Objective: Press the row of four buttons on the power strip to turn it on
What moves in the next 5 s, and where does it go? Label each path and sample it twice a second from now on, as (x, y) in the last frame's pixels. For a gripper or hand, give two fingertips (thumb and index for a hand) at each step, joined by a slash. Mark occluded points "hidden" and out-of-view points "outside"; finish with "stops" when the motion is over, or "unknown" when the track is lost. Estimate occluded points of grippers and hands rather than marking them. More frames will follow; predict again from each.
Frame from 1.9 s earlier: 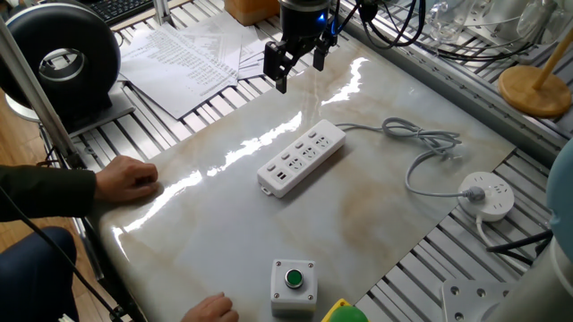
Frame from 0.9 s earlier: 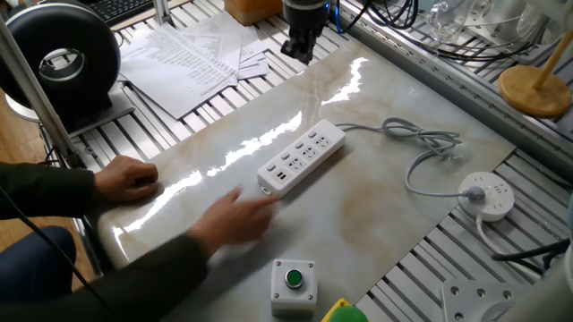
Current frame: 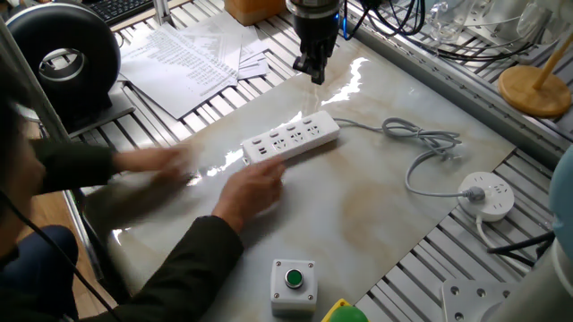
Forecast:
white rectangular power strip: (291, 141) (302, 149) (308, 156) (296, 144) (315, 161) (302, 146) (290, 122) (297, 132) stops
human hand on the left: (185, 174)/(198, 154) (226, 174)/(249, 143) (229, 167)/(250, 145) (233, 165)/(246, 137) (229, 177)/(250, 164) (230, 173)/(247, 159) (227, 145)/(236, 118) (233, 138)/(244, 123) (224, 187)/(234, 181) (223, 211)/(228, 202) (223, 213)/(229, 203)
human hand on the right: (251, 166)/(283, 158) (289, 174)/(317, 182) (286, 171)/(313, 182) (280, 170)/(302, 178) (282, 184)/(321, 183) (273, 177)/(299, 172) (267, 174)/(283, 169) (279, 174)/(303, 173) (271, 181)/(286, 181) (268, 183)/(279, 183) (268, 183)/(279, 183)
gripper: (316, 83)/(316, 82) (315, 73)/(315, 73) (312, 66)/(312, 65) (310, 66)/(310, 66) (310, 73)/(310, 73) (313, 93)/(313, 92) (313, 103)/(313, 103) (307, 102)/(307, 102) (307, 103)/(307, 103) (308, 110)/(309, 110) (307, 112)/(307, 112)

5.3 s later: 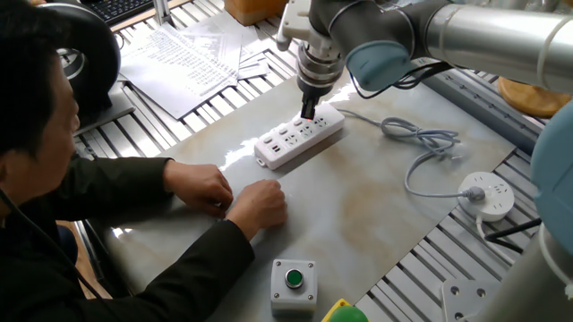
white rectangular power strip: (299, 136) (300, 136) (305, 131) (311, 124) (311, 124) (311, 124) (311, 125) (313, 127) (311, 135) (306, 137) (311, 129)
human hand on the left: (223, 214)/(229, 204) (232, 201)/(237, 191) (242, 189)/(253, 176) (249, 183)/(269, 165) (250, 182)/(269, 165) (251, 181)/(267, 166) (252, 180)/(267, 164) (258, 179)/(274, 165) (264, 178)/(278, 171) (264, 176)/(273, 169) (263, 177)/(272, 168)
gripper: (306, 113)/(306, 113) (308, 117)/(308, 116) (310, 115)/(310, 115) (301, 118)/(302, 117) (301, 110)/(302, 109) (304, 109)/(304, 109) (304, 115)/(304, 115) (307, 113)/(307, 112) (300, 116)/(300, 115) (297, 124)/(297, 124) (292, 129)/(292, 128)

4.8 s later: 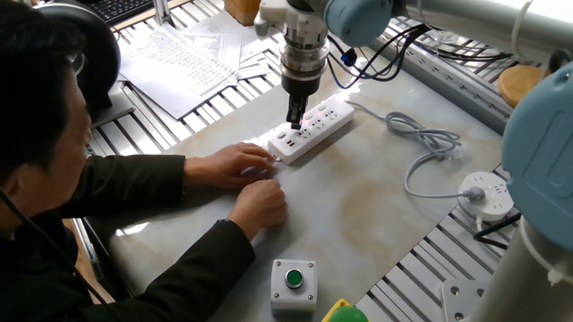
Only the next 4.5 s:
human hand on the left: (263, 178)/(275, 167) (263, 176)/(270, 169) (263, 176)/(270, 169) (263, 176)/(270, 169) (264, 178)/(269, 172) (264, 178)/(269, 172) (264, 178)/(269, 172) (264, 178)/(269, 172) (264, 178)/(269, 171) (261, 162)/(272, 137)
gripper: (294, 128)/(294, 127) (292, 125)/(292, 125) (291, 124)/(292, 124) (294, 127)/(294, 126) (295, 117)/(295, 117) (282, 126)/(282, 126) (277, 132)/(277, 132) (286, 123)/(286, 123) (292, 101)/(292, 101) (293, 83)/(294, 83)

